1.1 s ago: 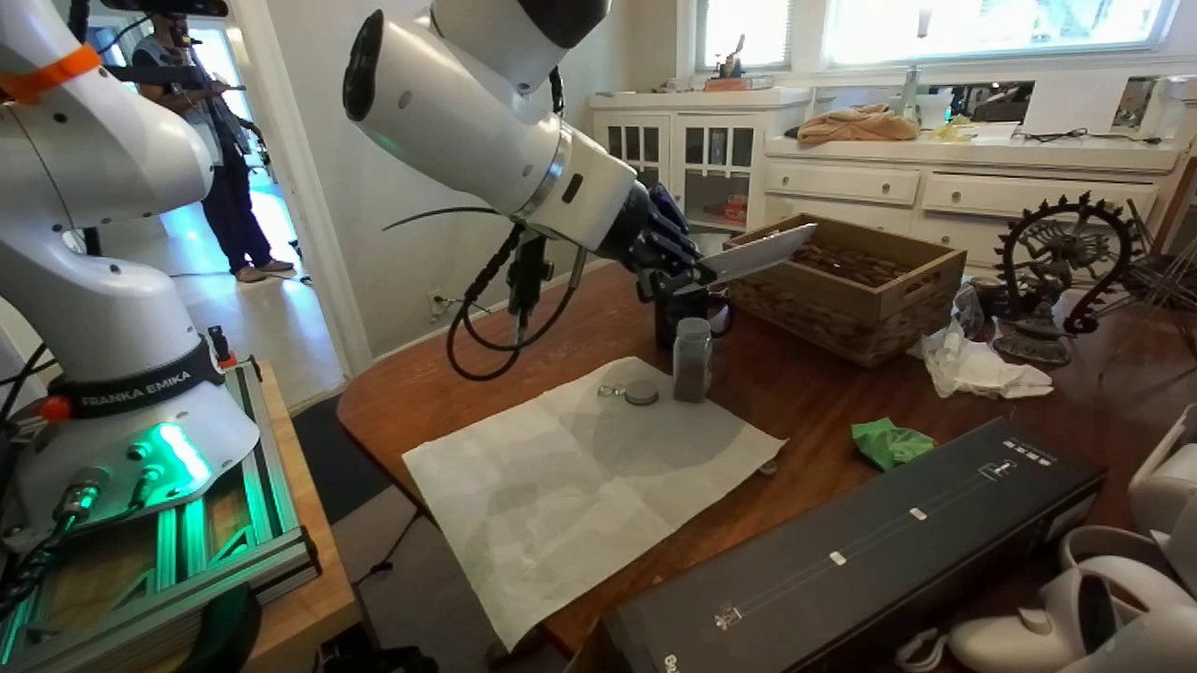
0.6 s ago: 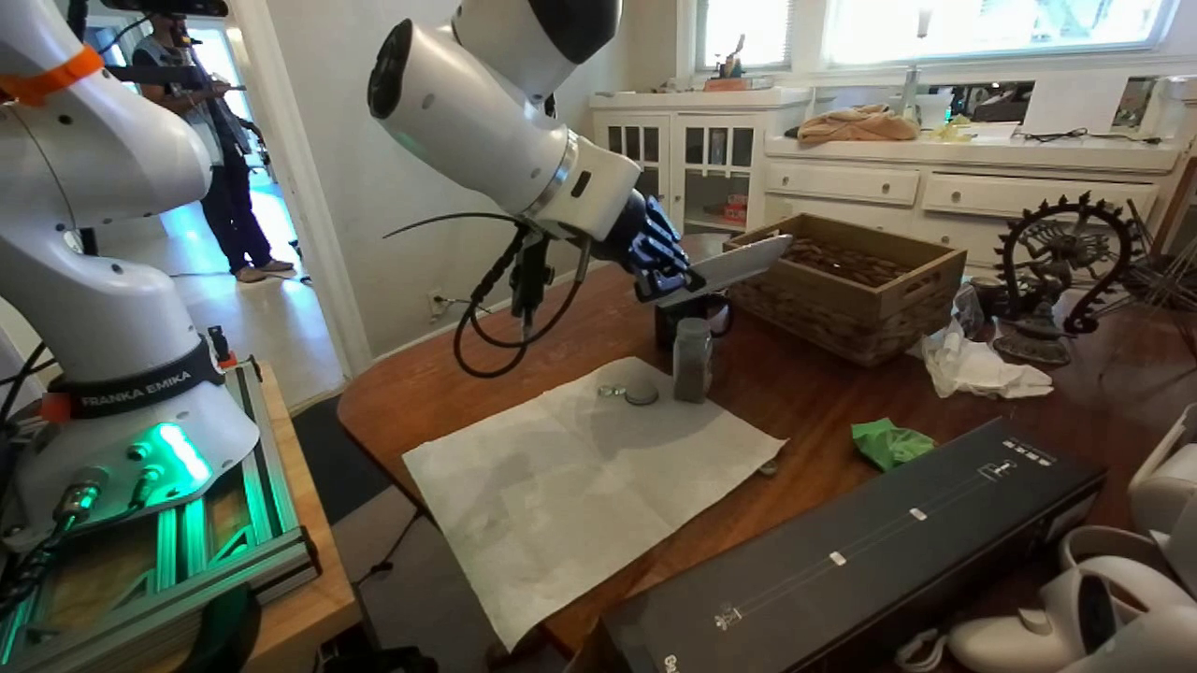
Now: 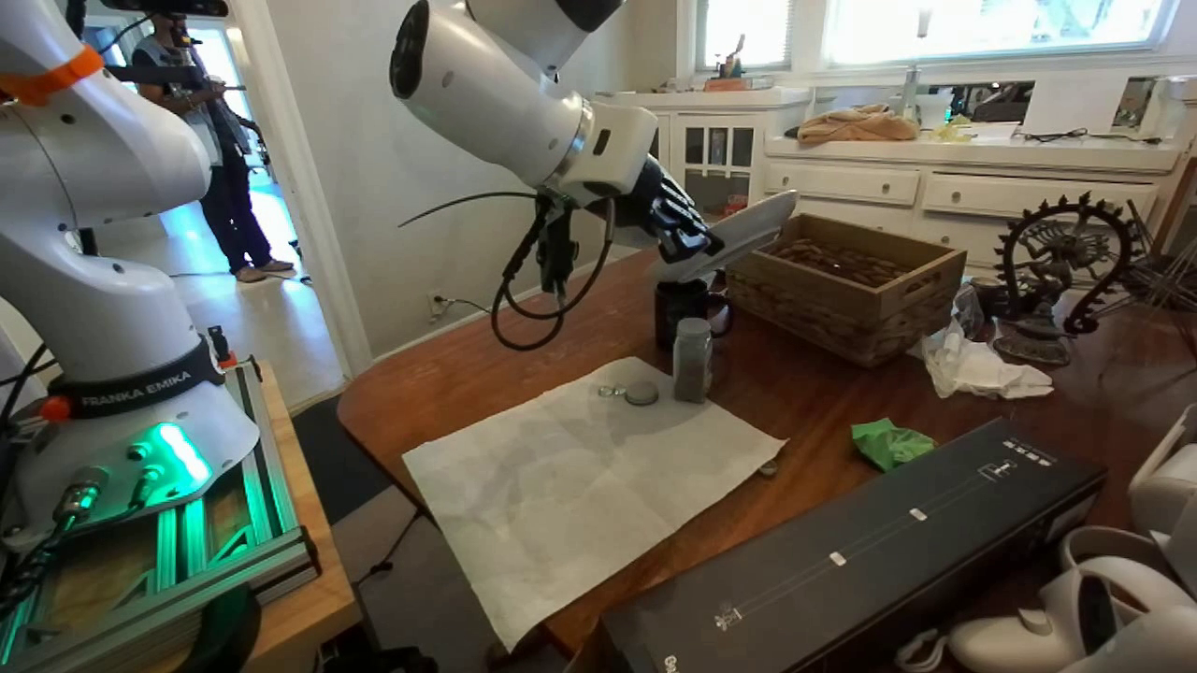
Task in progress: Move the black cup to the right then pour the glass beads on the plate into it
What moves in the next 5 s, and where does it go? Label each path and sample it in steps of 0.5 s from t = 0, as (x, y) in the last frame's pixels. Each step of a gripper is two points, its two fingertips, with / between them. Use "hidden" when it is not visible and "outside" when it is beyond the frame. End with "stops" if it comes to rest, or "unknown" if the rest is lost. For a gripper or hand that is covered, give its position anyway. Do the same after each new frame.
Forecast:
white plate: (729, 236) (731, 232) (731, 232) (726, 230) (723, 225) (722, 219) (720, 210) (717, 194) (671, 194) (656, 201) (658, 213)
gripper: (715, 251)/(713, 247) (725, 245)/(723, 241) (726, 242)/(724, 238) (724, 237)/(722, 234) (720, 225)/(717, 223) (724, 211)/(720, 210) (731, 209)/(728, 207) (714, 207)/(713, 203) (657, 218)/(656, 213) (642, 227)/(642, 222) (644, 237)/(644, 233)

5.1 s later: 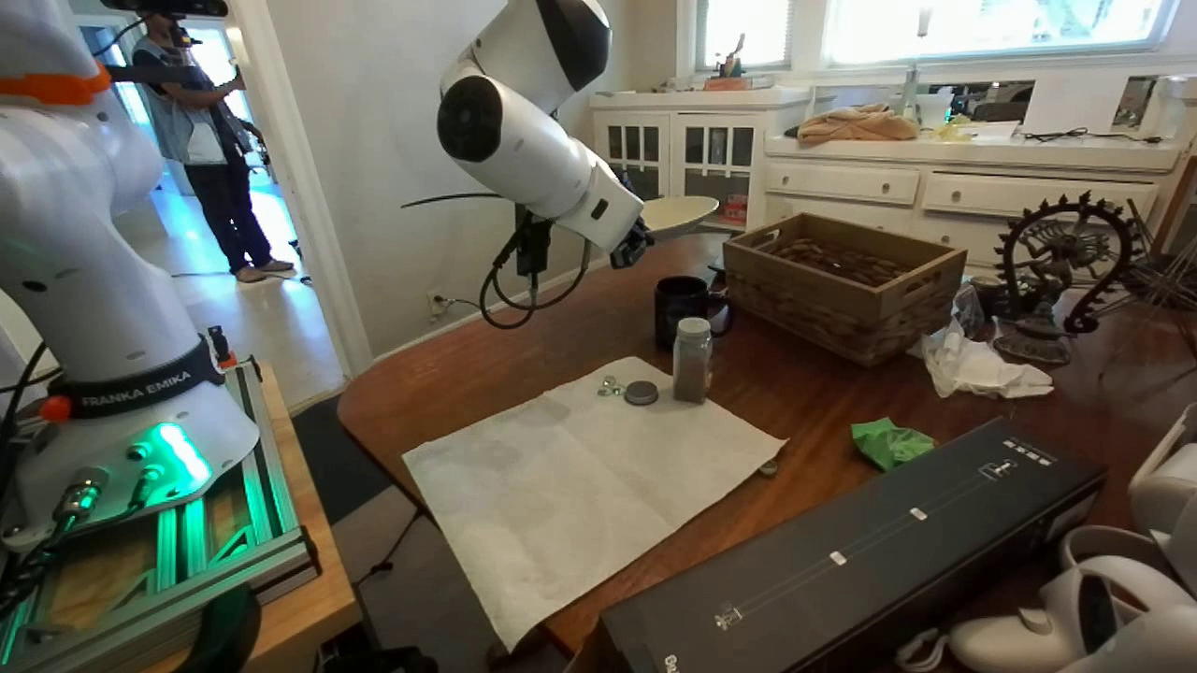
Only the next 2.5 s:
white plate: (658, 215) (644, 259) (638, 264) (650, 271) stops
gripper: (645, 243)/(644, 238) (641, 282)/(641, 278) (638, 284)/(638, 280) (649, 292)/(649, 289) (654, 301)/(654, 297) (654, 303)/(654, 299)

